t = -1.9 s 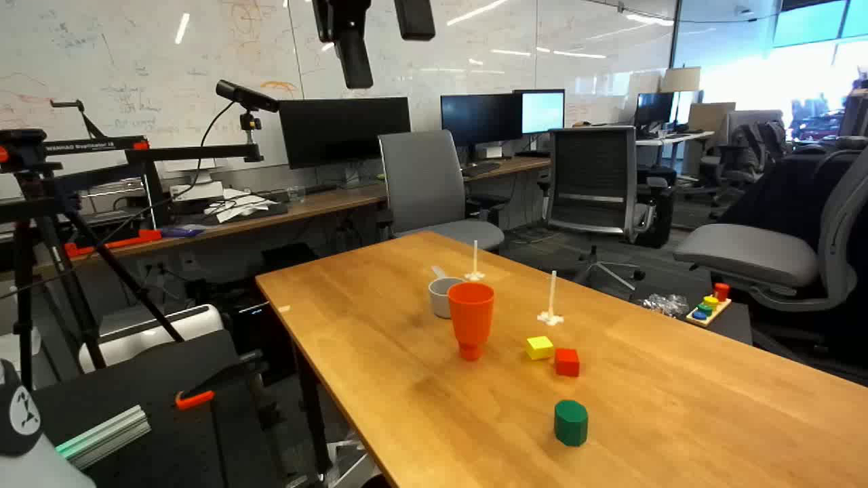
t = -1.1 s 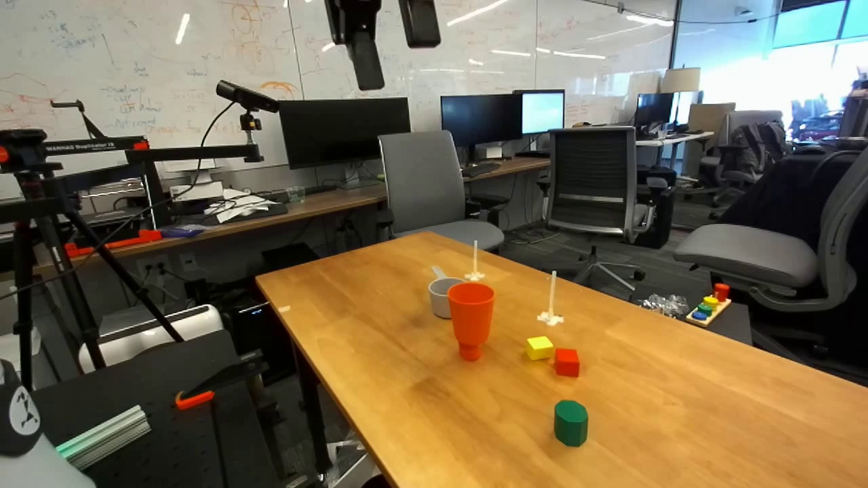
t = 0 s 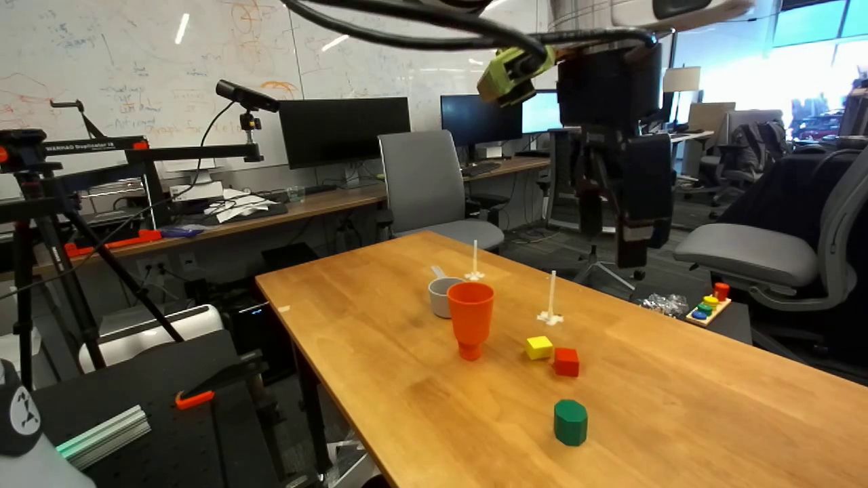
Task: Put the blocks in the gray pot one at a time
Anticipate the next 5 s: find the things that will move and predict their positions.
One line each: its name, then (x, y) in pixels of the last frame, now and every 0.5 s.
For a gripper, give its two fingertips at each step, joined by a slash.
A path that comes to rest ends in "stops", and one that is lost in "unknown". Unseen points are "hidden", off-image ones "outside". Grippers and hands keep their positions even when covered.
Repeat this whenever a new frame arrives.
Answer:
green cylinder block: (571, 423) (571, 423) (571, 423) (571, 423) (571, 423) (571, 423) (571, 423) (582, 386) (592, 349) (587, 306) (516, 235)
gripper: (633, 266)/(593, 236) (620, 353)/(587, 307) (599, 456)/(576, 396) (587, 394)/(570, 356) (586, 404)/(575, 368) (589, 422)/(579, 386) (575, 428)/(571, 393) (583, 440)/(583, 421) (612, 446)/(613, 424) (601, 297)/(598, 281) (520, 203)/(516, 193)

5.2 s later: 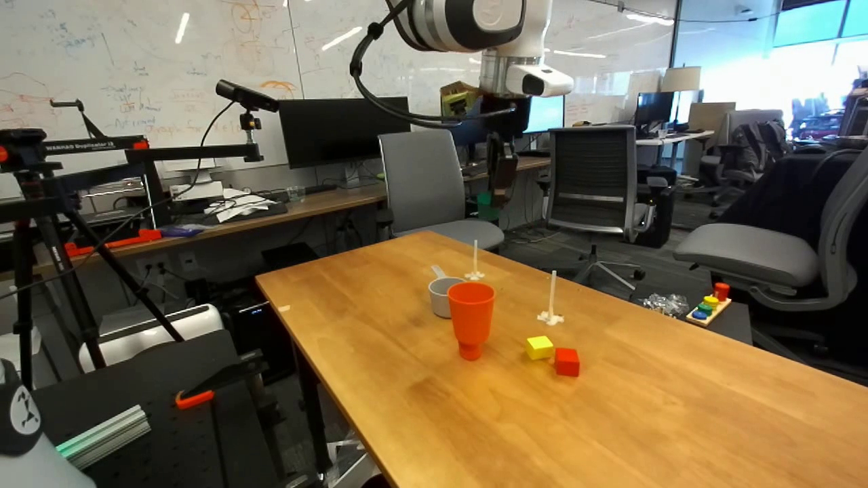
green cylinder block: (488, 206) (460, 244) (450, 283) (441, 300) stops
yellow block: (540, 348) (540, 348) (540, 348) (540, 348) (540, 348) (540, 348) (540, 348) (540, 348) (541, 347) (544, 317) (541, 259)
gripper: (497, 207)/(493, 198) (468, 247)/(464, 238) (464, 263)/(460, 253) (480, 260)/(471, 242) (550, 255)/(535, 238) (570, 284)/(553, 265) (551, 335)/(537, 313) (548, 355)/(535, 332) (545, 363)/(537, 350) (552, 346)/(547, 337) (546, 269)/(542, 261)

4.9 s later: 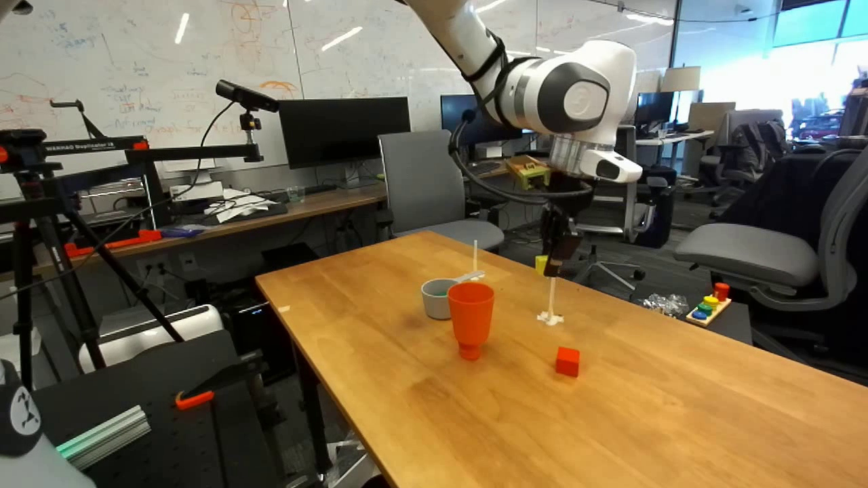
yellow block: (547, 264) (507, 253) (470, 271) (437, 289) stops
gripper: (551, 278)/(546, 270) (499, 259)/(495, 252) (453, 281)/(449, 274) (451, 293)/(440, 280) (526, 275)/(507, 262) (579, 277)/(565, 260) (583, 317)/(588, 290) (567, 358)/(583, 331) (556, 352)/(576, 328) (545, 357)/(567, 335) (528, 364)/(551, 344)

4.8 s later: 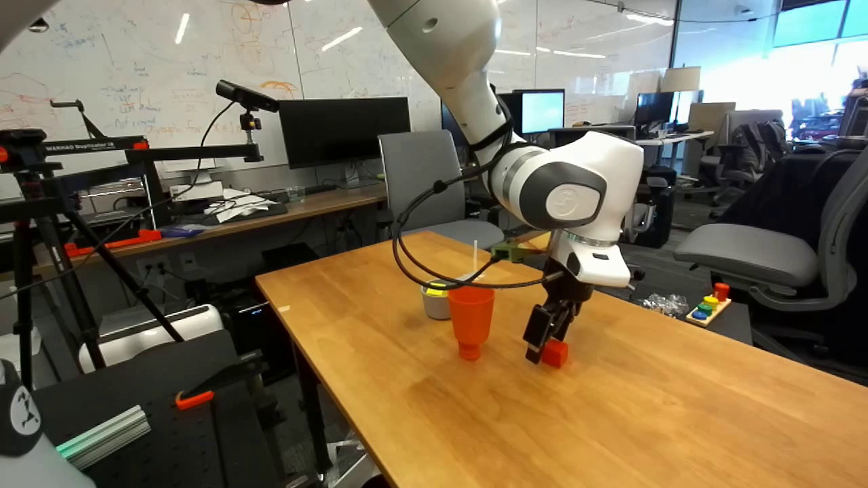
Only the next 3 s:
red cube block: (555, 354) (555, 360) (555, 365) (552, 291) (485, 248) (442, 265) (445, 282)
gripper: (533, 362)/(556, 341) (530, 366)/(551, 347) (543, 369)/(551, 359) (548, 295)/(551, 284) (478, 244)/(480, 235) (436, 269)/(438, 261) (434, 284)/(434, 270)

